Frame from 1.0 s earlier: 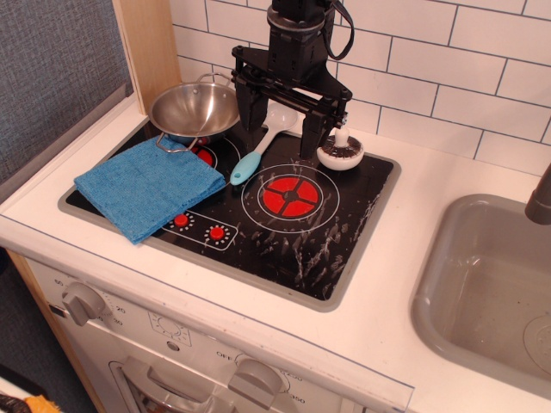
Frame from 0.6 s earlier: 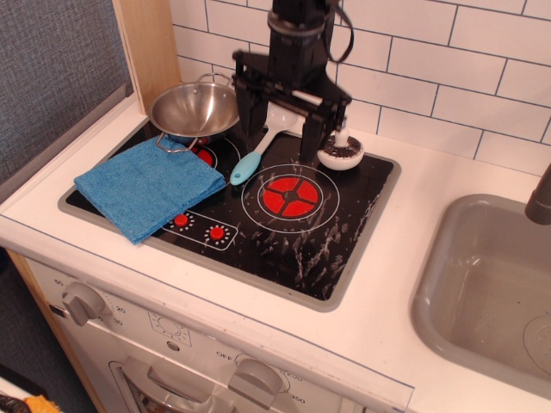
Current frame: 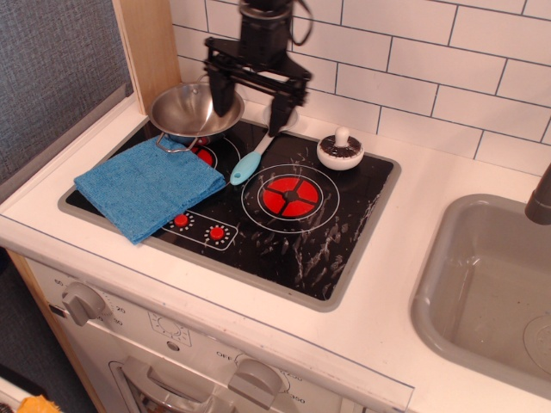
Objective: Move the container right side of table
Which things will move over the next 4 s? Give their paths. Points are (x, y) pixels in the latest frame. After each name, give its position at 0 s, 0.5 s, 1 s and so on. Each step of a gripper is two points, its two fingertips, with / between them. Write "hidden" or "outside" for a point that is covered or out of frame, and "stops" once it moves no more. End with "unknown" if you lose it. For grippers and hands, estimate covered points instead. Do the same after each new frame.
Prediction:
steel pan with handles: (195, 113) (194, 113) (189, 113) (214, 135) (261, 171) (281, 207) (286, 229) (294, 232) (303, 235)
black robot gripper: (221, 116)/(274, 136) (209, 128)/(253, 145) (211, 125)/(233, 134) (242, 148)/(255, 156) (293, 191)/(305, 201) (313, 229)/(326, 240) (312, 244)/(333, 262) (282, 216)/(324, 240) (236, 178)/(301, 203)

